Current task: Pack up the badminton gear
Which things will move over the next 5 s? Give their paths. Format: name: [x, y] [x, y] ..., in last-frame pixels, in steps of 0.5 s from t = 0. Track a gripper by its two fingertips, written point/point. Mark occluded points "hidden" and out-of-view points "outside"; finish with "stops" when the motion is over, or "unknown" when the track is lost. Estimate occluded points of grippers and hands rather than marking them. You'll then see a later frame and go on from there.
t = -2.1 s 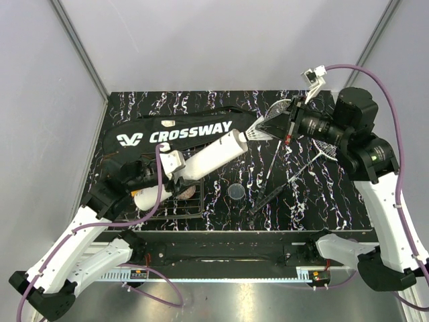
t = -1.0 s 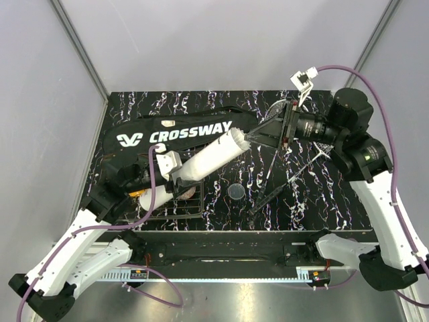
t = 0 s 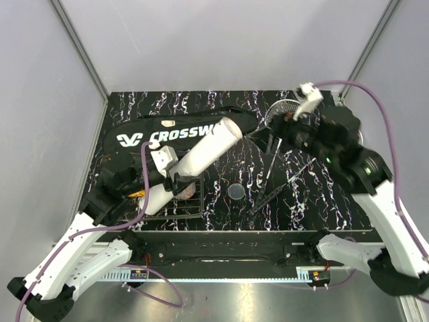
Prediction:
white shuttlecock tube: [191, 166] [168, 157] [155, 153] [163, 156] [182, 168] [191, 179] [192, 184] [192, 188] stops
clear round tube lid: [236, 191] [236, 191] [236, 191] [238, 183] [251, 156] [252, 152] [246, 163] [245, 169] [244, 174] [243, 177] [243, 179]
robot's left gripper: [190, 157]/[199, 175] [158, 147]/[175, 156] [149, 144]/[167, 153] [155, 145]/[172, 155] [184, 159]/[194, 178] [193, 171]/[198, 191] [196, 178]/[198, 199] stops
robot's right gripper: [248, 135]/[267, 129] [239, 166]/[250, 165] [224, 193]/[228, 191] [231, 192]/[231, 192] [252, 139]/[252, 139] [244, 159]/[244, 159] [242, 171]/[242, 171] [238, 173]/[238, 173] [243, 179]/[243, 179] [242, 179]/[242, 179] [239, 183]/[239, 183]

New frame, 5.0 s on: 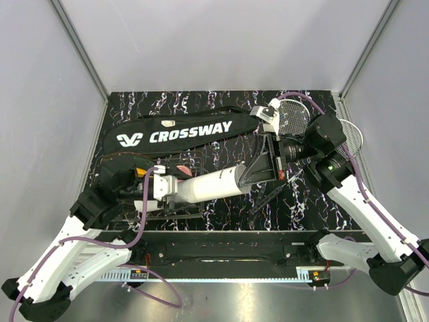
white shuttlecock tube: [192, 191] [191, 191] [191, 186] [196, 169] [201, 132] [201, 93] [188, 93] [175, 93] stops
clear round tube lid: [243, 179] [241, 179] [237, 163] [227, 122] [221, 94] [248, 120] [233, 110] [219, 100] [218, 94] stops
robot's left gripper: [196, 179]/[197, 202] [195, 181]/[196, 203] [193, 181]/[195, 203] [198, 161]/[209, 175] [197, 126]/[211, 122] [187, 98]/[192, 82] [171, 103]/[172, 89] [167, 100]/[167, 83] [169, 98]/[168, 79] [180, 79]/[192, 63] [179, 124]/[192, 115]
robot's right gripper: [239, 184]/[239, 184] [235, 185]/[235, 185] [232, 178]/[229, 177] [252, 135]/[259, 130] [259, 146]/[276, 147] [268, 153]/[287, 152] [259, 159]/[277, 160] [247, 156]/[265, 160] [238, 131]/[252, 141] [242, 121]/[250, 131] [244, 124]/[244, 124]

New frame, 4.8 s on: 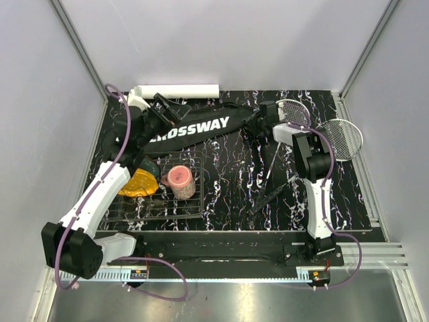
black Crossway racket bag: [177, 132] [184, 133] [189, 145] [188, 146] [188, 146] [188, 146] [193, 144] [202, 141] [211, 148] [219, 151] [219, 149]
robot's left gripper: [177, 118]/[190, 107] [189, 124]/[206, 120] [201, 133]/[218, 133] [197, 130]/[214, 132] [196, 141]/[212, 143] [198, 142]/[213, 144] [196, 145]/[212, 140] [211, 129]/[223, 112] [232, 124]/[235, 120] [230, 129]/[238, 116] [245, 124]/[252, 107]
robot's right gripper: [243, 121]/[246, 127] [253, 122]/[253, 122] [257, 148]/[262, 150] [240, 119]/[254, 118] [228, 133]/[237, 130] [235, 135]/[245, 130] [243, 130]/[243, 130] [249, 112]/[249, 112] [249, 130]/[249, 130] [253, 134]/[253, 134] [252, 136]/[252, 136]

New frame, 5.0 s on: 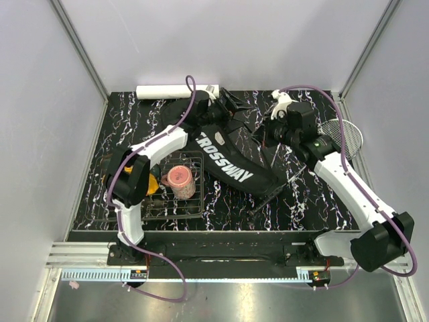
black Crossway racket bag: [219, 149] [220, 152] [221, 154] [218, 152] [217, 156] [217, 156] [218, 156] [225, 156] [240, 148] [246, 154] [246, 154]
robot's left gripper: [243, 123]/[251, 107] [244, 137]/[253, 120] [252, 125]/[252, 125] [245, 117]/[245, 117] [245, 118]/[245, 118] [245, 119]/[245, 119] [246, 121]/[246, 121] [235, 130]/[236, 130] [223, 143]/[237, 142] [236, 141]/[248, 141] [241, 134]/[251, 134]
robot's right gripper: [252, 135]/[252, 135] [253, 138]/[253, 138] [246, 144]/[259, 141] [270, 129]/[280, 136] [247, 143]/[252, 146] [236, 148]/[241, 149] [235, 149]/[241, 149] [241, 136]/[241, 136] [250, 125]/[250, 125] stops

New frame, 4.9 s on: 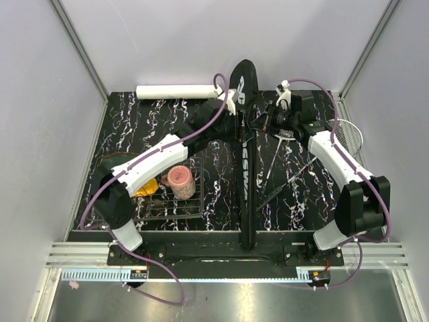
black Crossway racket bag: [246, 154] [243, 154] [239, 153] [240, 145] [233, 152] [234, 152] [236, 152] [231, 149] [221, 147] [208, 137] [204, 140]
white badminton racket: [307, 166] [307, 166] [307, 166] [307, 166] [307, 166] [307, 166] [307, 166] [306, 149] [294, 120] [274, 132] [261, 149]
robot's left gripper: [240, 134]/[252, 134] [241, 134]/[245, 134] [238, 132]/[238, 132] [228, 121]/[228, 121] [228, 129]/[228, 129] [232, 129]/[232, 129] [233, 129]/[233, 129] [227, 125]/[227, 125] [210, 126]/[210, 126] [192, 112]/[192, 112] [194, 123]/[194, 123]
robot's right gripper: [249, 127]/[249, 127] [248, 127]/[248, 127] [247, 126]/[247, 126] [257, 123]/[259, 123] [255, 128]/[273, 134] [297, 157]/[306, 170] [302, 153]/[306, 164] [308, 154]/[308, 154] [290, 110]/[290, 110] [273, 121]/[273, 121] [262, 152]/[262, 152]

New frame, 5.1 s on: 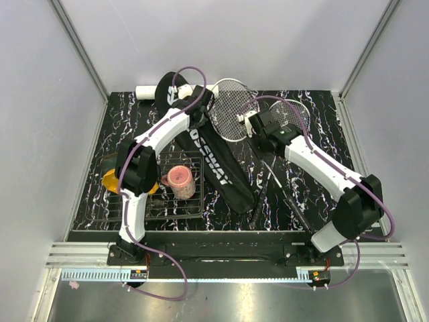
black Crossway racket bag: [204, 143] [208, 142] [211, 139] [217, 150] [219, 150] [217, 152] [217, 146] [220, 147] [223, 154] [221, 158] [217, 155]
white badminton racket: [259, 154] [255, 157] [248, 160] [235, 155] [223, 149] [220, 150] [222, 145] [222, 146] [224, 153] [221, 155] [216, 154]
robot's left gripper: [195, 124]/[195, 124] [196, 120]/[196, 120] [201, 118]/[201, 118] [214, 129]/[214, 129] [216, 128]/[216, 128] [210, 133]/[210, 133] [216, 125]/[216, 125] [220, 128]/[220, 128] [223, 136]/[223, 136] [219, 133]/[219, 133] [208, 133]/[208, 133]
robot's right gripper: [260, 155]/[260, 155] [255, 161]/[255, 161] [247, 163]/[247, 163] [228, 149]/[228, 149] [219, 136]/[219, 136] [216, 142]/[216, 142] [219, 134]/[219, 134] [223, 137]/[223, 137] [223, 140]/[235, 143] [266, 129]/[287, 135] [267, 150]/[281, 156]

